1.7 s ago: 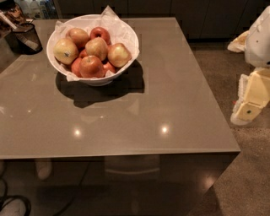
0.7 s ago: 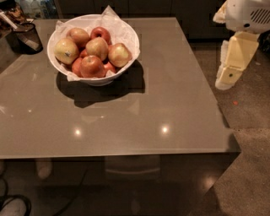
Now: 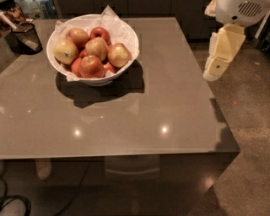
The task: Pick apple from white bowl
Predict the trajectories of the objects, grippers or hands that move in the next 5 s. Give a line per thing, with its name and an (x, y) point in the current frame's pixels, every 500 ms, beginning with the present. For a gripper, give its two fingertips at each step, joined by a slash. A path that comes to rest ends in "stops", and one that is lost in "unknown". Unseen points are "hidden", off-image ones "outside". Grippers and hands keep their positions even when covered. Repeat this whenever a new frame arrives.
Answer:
robot gripper: (209, 78)/(207, 13) (182, 54)/(182, 3) (164, 42)/(165, 0) (152, 36)/(152, 0) (139, 30)/(139, 0) (130, 29)/(129, 0) (124, 32)/(122, 0) (122, 37)/(119, 2) (121, 42)/(118, 7) (118, 45)/(115, 13) (116, 47)/(113, 18)

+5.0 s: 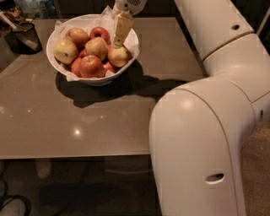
robot gripper: (116, 47)/(113, 18) (116, 53)/(113, 24) (117, 57)/(114, 28) (119, 60)/(117, 32) (120, 63)/(119, 35) (120, 64)/(119, 37) (119, 65)/(118, 38) (118, 67)/(117, 41) (118, 68)/(116, 42) (118, 66)/(118, 43) (117, 65)/(117, 44)

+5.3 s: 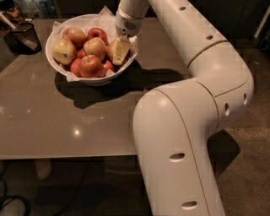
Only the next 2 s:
yellow-red apple: (118, 51) (116, 40) (111, 29) (105, 18) (99, 8)
robot gripper: (117, 64)/(117, 43) (114, 54)/(115, 32) (109, 45)/(111, 21) (103, 35)/(106, 10) (97, 26)/(100, 0)

